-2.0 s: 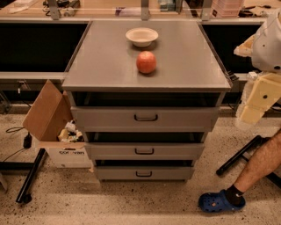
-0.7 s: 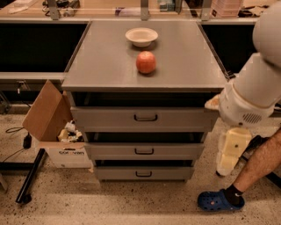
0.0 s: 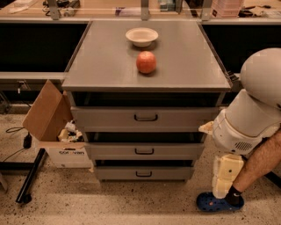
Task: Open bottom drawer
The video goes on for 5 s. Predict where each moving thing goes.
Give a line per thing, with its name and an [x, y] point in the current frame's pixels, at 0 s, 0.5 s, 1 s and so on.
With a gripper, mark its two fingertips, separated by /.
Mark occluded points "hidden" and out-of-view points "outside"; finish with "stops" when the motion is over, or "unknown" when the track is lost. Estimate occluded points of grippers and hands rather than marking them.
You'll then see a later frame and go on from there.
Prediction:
robot gripper with cream fingers: [199, 129]/[219, 196] [188, 143]/[209, 206] [180, 157]/[200, 214] [172, 172]/[192, 222] [169, 180]/[189, 223] [169, 179]/[188, 223] [170, 175]/[184, 216] [172, 172]/[181, 212] [172, 170]/[179, 208] [171, 168]/[177, 205] [167, 164]/[173, 199]

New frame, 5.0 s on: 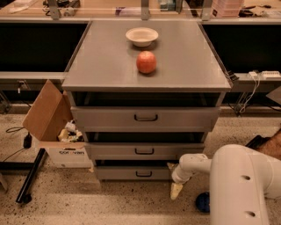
grey bottom drawer with black handle: [144, 171] [144, 171] [144, 172] [144, 174] [144, 178] [144, 178] [144, 178] [144, 178] [144, 178] [144, 178] [144, 180]
robot gripper with cream fingers: [167, 164]/[173, 199] [165, 165]/[170, 197] [164, 165]/[167, 191] [165, 169]/[166, 186] [166, 177]/[167, 187] [166, 177]/[167, 187] [166, 177]/[167, 187] [166, 169]/[169, 193] [166, 171]/[175, 205] [168, 177]/[176, 207] [168, 183]/[175, 206]

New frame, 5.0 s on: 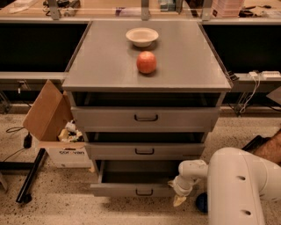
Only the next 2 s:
grey bottom drawer with black handle: [144, 180] [144, 186] [144, 191] stops
robot gripper with cream fingers: [168, 183]/[175, 206] [171, 196]/[175, 206] [174, 205]/[176, 211] [175, 205]/[177, 213] [176, 204]/[180, 216]

